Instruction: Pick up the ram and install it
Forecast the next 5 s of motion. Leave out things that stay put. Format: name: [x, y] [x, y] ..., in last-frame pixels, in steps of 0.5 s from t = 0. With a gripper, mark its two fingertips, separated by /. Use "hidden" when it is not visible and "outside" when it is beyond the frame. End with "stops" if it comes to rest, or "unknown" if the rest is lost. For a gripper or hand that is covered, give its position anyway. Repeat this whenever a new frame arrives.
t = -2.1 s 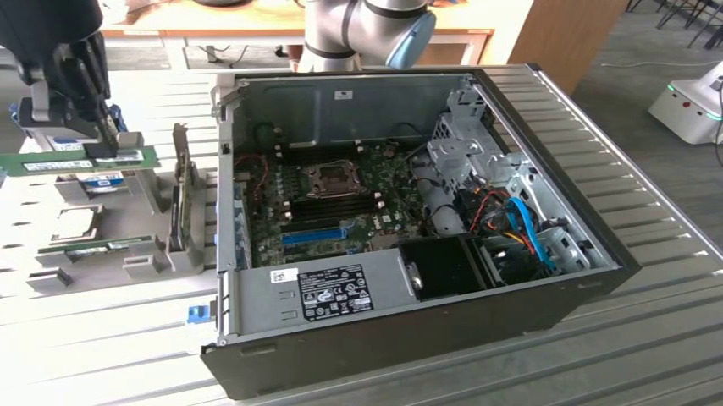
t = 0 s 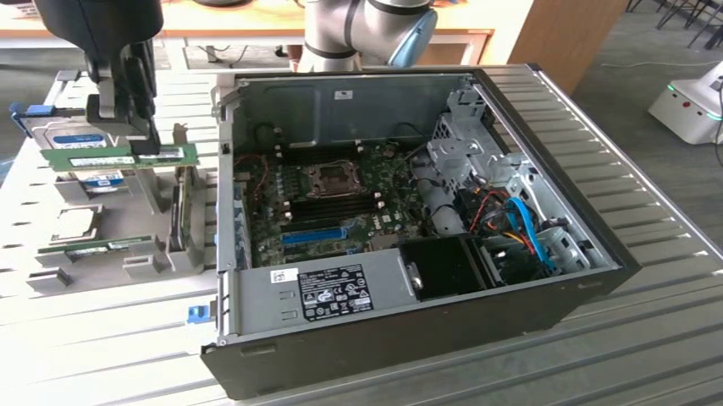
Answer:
green RAM stick: [120, 158] [133, 157] [145, 156] [158, 155] [174, 154] [194, 152] [214, 151] [233, 150] [251, 148] [269, 147] [286, 145]
black two-finger gripper: [145, 153]/[148, 147] [157, 152]/[160, 146] [170, 151]/[172, 145] [182, 151]/[185, 144] [198, 149]/[200, 143] [218, 148]/[219, 141] [237, 147]/[238, 140] [257, 145]/[259, 138] [276, 144]/[277, 137] [295, 142]/[295, 135] [312, 141]/[312, 134]

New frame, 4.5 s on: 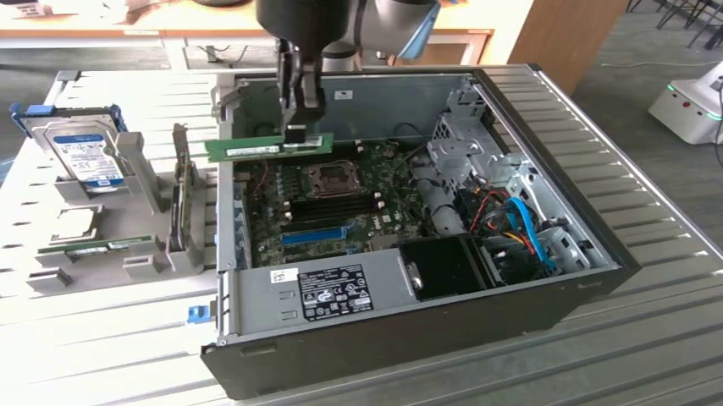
green RAM stick: [269, 147] [286, 145] [303, 144] [321, 143] [326, 142] [332, 141] [337, 139] [342, 138] [341, 134] [339, 130] [338, 124]
black two-finger gripper: [295, 142]/[295, 135] [312, 141]/[312, 134] [329, 140]/[329, 133] [347, 139]/[346, 132] [352, 137]/[351, 130] [357, 136]/[356, 129] [362, 134]/[361, 127] [367, 132]/[366, 125] [366, 128]/[365, 121] [363, 123]/[362, 116] [361, 118]/[360, 112]

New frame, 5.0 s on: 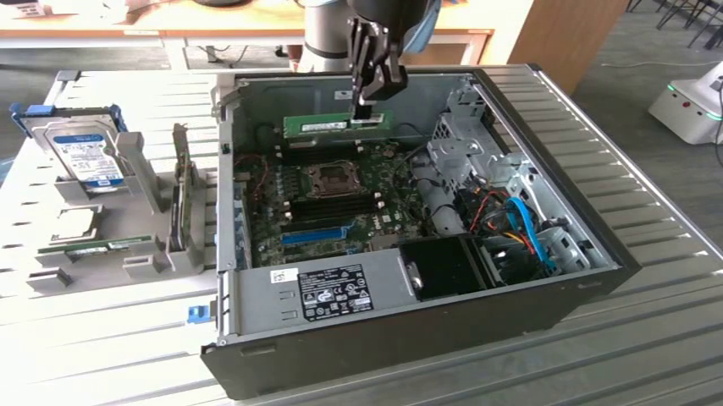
green RAM stick: [338, 124] [337, 121] [336, 120] [336, 122] [336, 126] [336, 130] [336, 132] [336, 133] [336, 134] [336, 135] [335, 141]
black two-finger gripper: [361, 118]/[360, 112] [360, 116]/[359, 110] [359, 114]/[358, 109] [359, 117]/[358, 111] [358, 121]/[357, 115] [358, 124]/[357, 119] [358, 127]/[357, 121] [358, 128]/[357, 123] [358, 129]/[357, 124] [358, 131]/[357, 125] [357, 136]/[356, 131]

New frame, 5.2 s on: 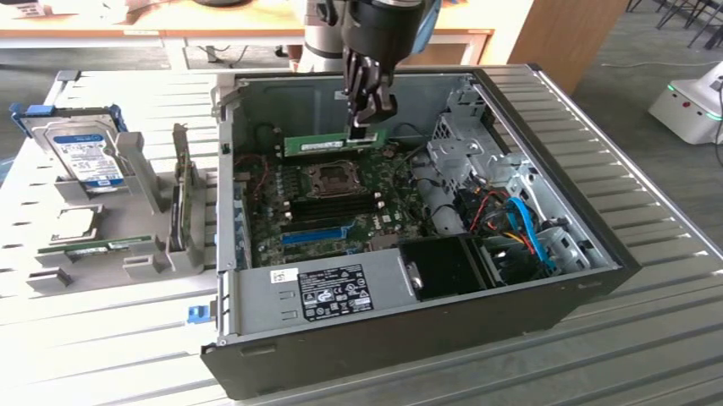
green RAM stick: [336, 143] [336, 148] [335, 153] [335, 157] [334, 162] [334, 167] [334, 172] [333, 177] stops
black two-finger gripper: [357, 139]/[356, 133] [356, 144]/[355, 139] [356, 149]/[354, 144] [355, 154]/[354, 148] [354, 159]/[353, 153] [354, 164]/[353, 158] [353, 169]/[352, 163] [352, 173]/[351, 167] stops

